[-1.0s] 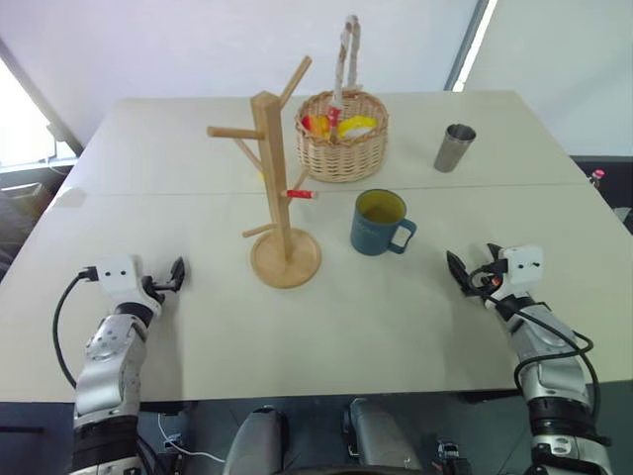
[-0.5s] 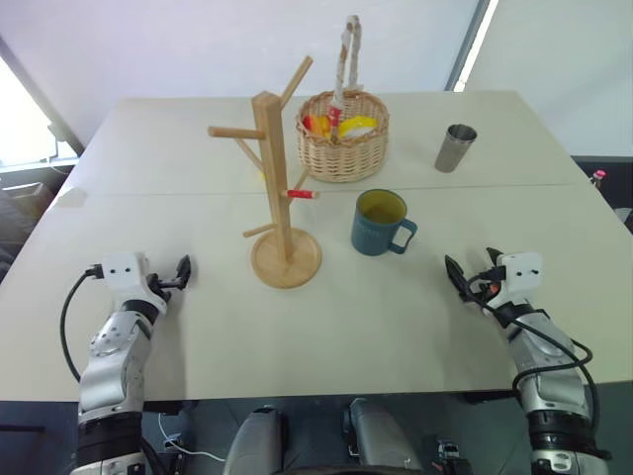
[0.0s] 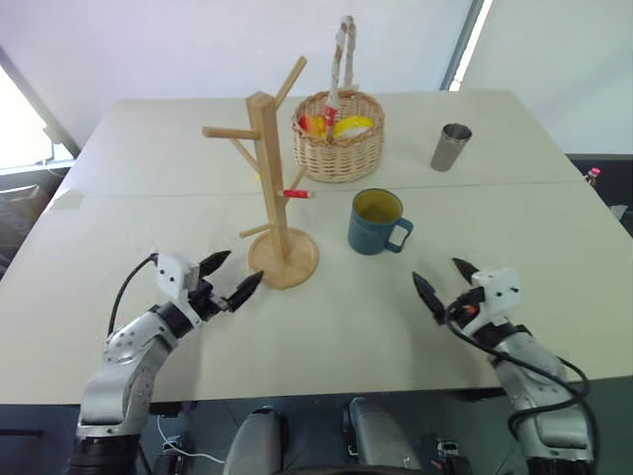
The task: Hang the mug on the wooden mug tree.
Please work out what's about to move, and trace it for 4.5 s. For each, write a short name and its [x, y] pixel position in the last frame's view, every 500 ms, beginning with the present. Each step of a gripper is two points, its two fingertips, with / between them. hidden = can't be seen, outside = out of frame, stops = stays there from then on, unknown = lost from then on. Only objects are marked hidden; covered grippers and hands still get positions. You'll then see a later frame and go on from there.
blue mug with yellow-green interior: [380, 222] [380, 222] [380, 222] [376, 226] [355, 247] [334, 257] [316, 234] [295, 229] [300, 230] [296, 235]
left gripper: [231, 250]/[264, 270] [262, 263]/[291, 296] [281, 269]/[308, 309] [292, 272]/[317, 315] [286, 268]/[312, 310] [281, 264]/[307, 307] [237, 246]/[267, 286] [231, 234]/[262, 271] [231, 232]/[263, 268] [212, 223]/[247, 247]
right gripper: [412, 271]/[452, 258] [398, 258]/[438, 245] [395, 246]/[436, 237] [389, 238]/[426, 231] [373, 234]/[391, 227] [354, 224]/[357, 217] [332, 194]/[336, 187] [307, 186]/[311, 180] [302, 191]/[316, 158] [372, 199]/[394, 169]

